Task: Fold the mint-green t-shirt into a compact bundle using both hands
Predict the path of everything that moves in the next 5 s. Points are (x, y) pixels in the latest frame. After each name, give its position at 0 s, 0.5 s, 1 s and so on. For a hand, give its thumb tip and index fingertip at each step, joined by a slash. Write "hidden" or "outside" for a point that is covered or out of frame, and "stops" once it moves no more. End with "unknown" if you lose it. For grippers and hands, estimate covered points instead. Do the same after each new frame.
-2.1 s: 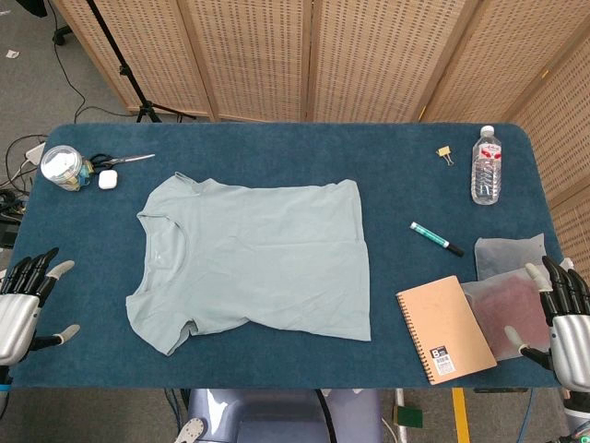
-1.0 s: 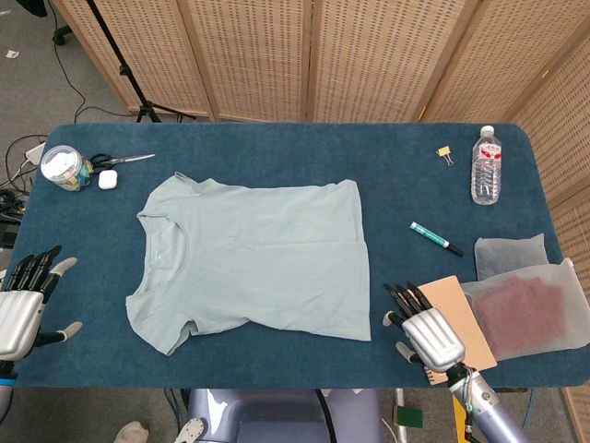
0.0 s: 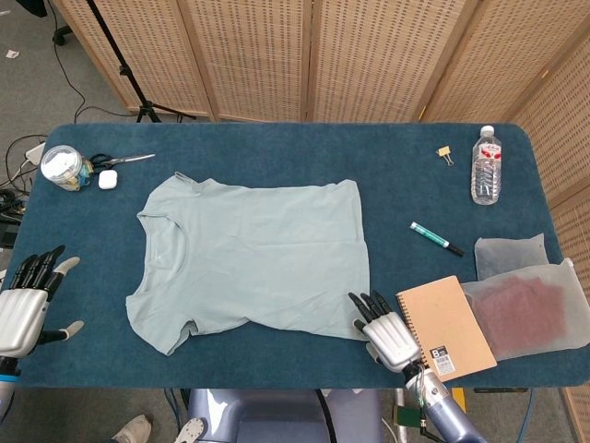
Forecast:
left robot hand: (83, 323)/(79, 258) (84, 323)/(80, 259) (84, 323)/(81, 259) (93, 325)/(92, 262) (113, 336)/(118, 277) (134, 347)/(142, 301) (152, 356)/(161, 326) (164, 356)/(171, 336) (165, 351)/(171, 336) (163, 343)/(168, 336) (161, 341)/(166, 338)
right robot hand: (367, 344)/(358, 330) (363, 341)/(354, 328) (361, 337)/(353, 327) (358, 333)/(352, 324) (363, 331)/(358, 325) (367, 331)/(362, 325) stops

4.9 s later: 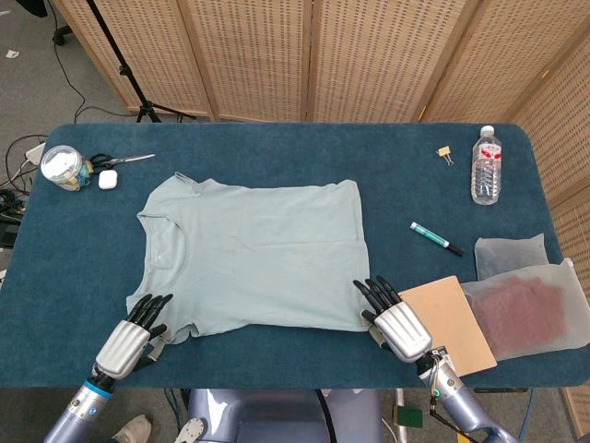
mint-green t-shirt: (252, 260) (251, 262) (250, 270) (250, 297) (251, 319) (251, 313) (250, 289) (253, 283) (254, 281) stops
left robot hand: (162, 341)/(167, 338) (156, 342)/(161, 339) (147, 355)/(152, 352) (142, 384)/(147, 381) (137, 399)/(141, 396) (140, 364)/(144, 361) (147, 283)/(150, 280) (160, 255)/(165, 250) (163, 246)/(168, 242) stops
right robot hand: (370, 328)/(365, 322) (368, 332)/(362, 327) (360, 351)/(353, 345) (357, 384)/(348, 380) (360, 404)/(351, 400) (366, 367)/(359, 362) (375, 292)/(371, 285) (369, 265)/(365, 258) (371, 258)/(366, 251) (371, 258)/(367, 251) (374, 253)/(364, 236)

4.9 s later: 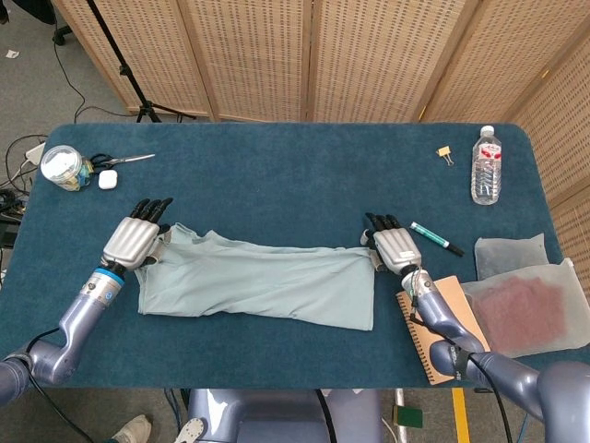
left robot hand: (163, 244)/(168, 239) (163, 243)/(168, 237) (159, 240)/(166, 233) (158, 242)/(168, 216) (154, 247)/(166, 204) (139, 262)/(158, 219) (139, 274)/(157, 242) (140, 277)/(154, 254) (139, 273)/(151, 255) (136, 272)/(147, 255) (138, 269)/(147, 258)
right robot hand: (372, 254)/(363, 243) (380, 252)/(368, 209) (430, 279)/(424, 223) (438, 289)/(433, 234) (443, 295)/(436, 241) (443, 295)/(436, 240) (442, 295)/(438, 239) (442, 294)/(439, 238) (445, 290)/(442, 237) stops

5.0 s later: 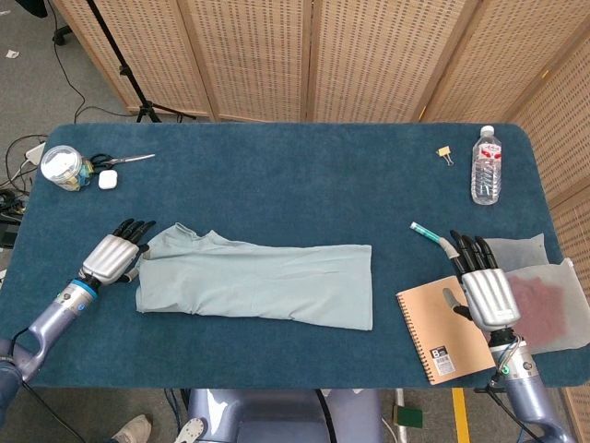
mint-green t-shirt: (254, 279) (254, 279) (254, 279) (211, 274) (168, 269) (140, 266) (151, 265) (175, 266) (191, 266) (197, 265) (200, 266)
left robot hand: (138, 269)/(147, 258) (140, 265)/(148, 258) (139, 262)/(146, 256) (94, 251)/(99, 245) (46, 244)/(51, 237) (19, 239)/(23, 231) (59, 223)/(65, 216) (137, 224)/(143, 217) (192, 238)/(199, 232) (224, 254)/(232, 248) (241, 259)/(251, 253)

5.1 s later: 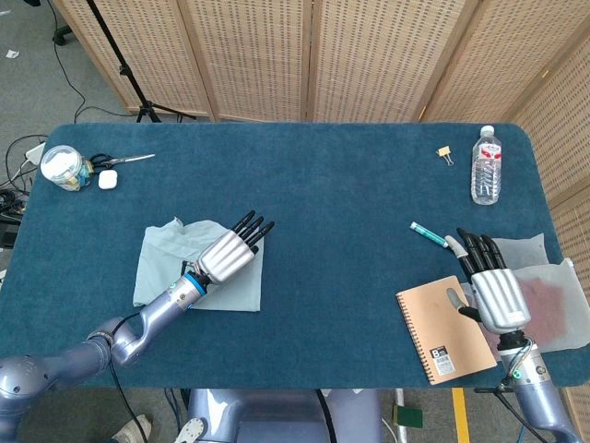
left robot hand: (243, 259)/(254, 253) (240, 265)/(274, 235) (240, 263)/(273, 221) (206, 264)/(235, 220) (221, 269)/(248, 234) (239, 281)/(269, 248) (242, 281)/(271, 247) (228, 279)/(261, 237) (207, 261)/(234, 215) (167, 240)/(182, 188) (158, 242)/(170, 190)
right robot hand: (448, 289)/(446, 236) (448, 290)/(446, 237) (448, 291)/(445, 238) (445, 292)/(441, 240) (446, 292)/(443, 240) (446, 293)/(442, 240) (446, 293)/(442, 241) (445, 294)/(440, 242) stops

